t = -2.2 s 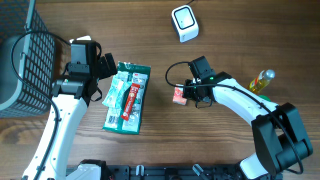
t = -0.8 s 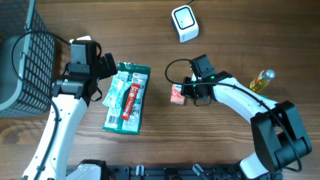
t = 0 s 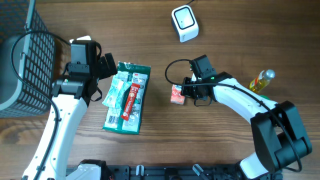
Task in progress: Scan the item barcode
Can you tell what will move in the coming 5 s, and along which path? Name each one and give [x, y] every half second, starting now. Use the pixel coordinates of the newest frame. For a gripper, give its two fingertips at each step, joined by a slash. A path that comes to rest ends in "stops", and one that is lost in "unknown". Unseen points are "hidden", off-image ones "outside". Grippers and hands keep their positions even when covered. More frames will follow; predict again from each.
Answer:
robot's right gripper: [184, 92]/[184, 92] [187, 95]/[187, 95] [187, 90]/[187, 91] [185, 95]/[185, 95] [195, 98]/[196, 98] [182, 90]/[196, 96] [181, 92]/[192, 96] [177, 95]/[183, 98] [178, 93]/[186, 96] stops

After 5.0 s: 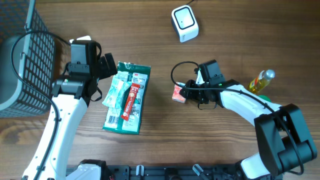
small pink tissue pack: [180, 93] [180, 93] [178, 93] [177, 90] [177, 90] [177, 90] [177, 90] [177, 88] [188, 71] [195, 60] hidden
robot's right gripper: [180, 93]/[186, 95] [181, 92]/[187, 95] [180, 95]/[183, 96] [182, 86]/[182, 86] [182, 90]/[182, 90] [182, 90]/[182, 90] [182, 90]/[182, 90] [182, 90]/[182, 90] [191, 95]/[191, 96] [212, 39]/[213, 39] [213, 9]/[213, 9]

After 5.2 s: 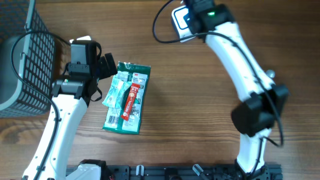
red Nescafe stick sachet: [130, 102] [130, 102] [130, 102] [130, 102] [130, 102] [130, 102] [130, 102] [130, 102] [130, 102] [134, 100] [147, 98]
robot's right gripper: [202, 14]/[202, 14] [192, 20]/[193, 20] [222, 56]/[223, 55] [221, 98]/[222, 98] [214, 96]/[236, 98] [180, 82]/[199, 88] [135, 89]/[143, 89] [128, 99]/[134, 100] [130, 101]/[134, 102] [136, 100]/[136, 100] [150, 98]/[150, 98]

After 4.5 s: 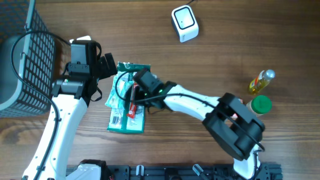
red Nescafe stick sachet: [134, 100] [147, 98] [151, 98] [153, 98] [155, 98] [155, 98] [161, 83] [146, 85] [127, 90] [120, 91] [118, 92]
robot's right gripper: [136, 100]/[136, 100] [150, 98]/[150, 98] [151, 97]/[159, 93] [156, 106]/[159, 106] [157, 108]/[158, 108] [158, 108]/[159, 108] [167, 95]/[168, 94] [159, 92]/[159, 92] [132, 101]/[132, 101] [124, 96]/[124, 96] [121, 100]/[125, 100]

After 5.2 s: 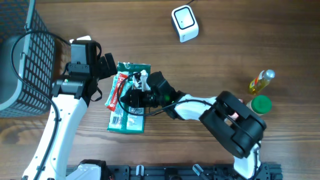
red Nescafe stick sachet: [118, 93] [118, 93] [118, 93] [118, 93] [119, 93] [126, 97] [142, 115] [146, 116] [161, 130] [165, 133] [165, 133]
light teal wipes packet: [118, 94] [119, 94] [119, 94] [119, 93] [121, 92] [129, 88] [143, 83] [142, 92] [150, 93] [134, 90] [132, 93]
robot's right gripper: [121, 100]/[125, 99] [124, 89]/[130, 90] [122, 95]/[128, 96] [123, 94]/[126, 95] [125, 93]/[126, 93] [135, 85]/[135, 86] [148, 84]/[149, 84] [147, 90]/[147, 90] [163, 107]/[164, 107] [131, 92]/[138, 92] [162, 122]/[171, 116]

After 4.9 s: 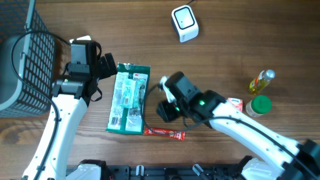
red Nescafe stick sachet: [165, 133] [164, 133] [160, 131] [157, 129] [143, 103] [132, 90] [128, 93] [126, 96] stops
robot's right gripper: [158, 112]/[167, 108] [163, 136]/[169, 127] [154, 134]/[158, 126] [154, 132]/[154, 131] [138, 79]/[138, 79] [124, 79]/[125, 79] [124, 82]/[127, 82] [135, 79]/[140, 77] [128, 107]/[138, 103] [127, 111]/[135, 109] [128, 111]/[130, 111]

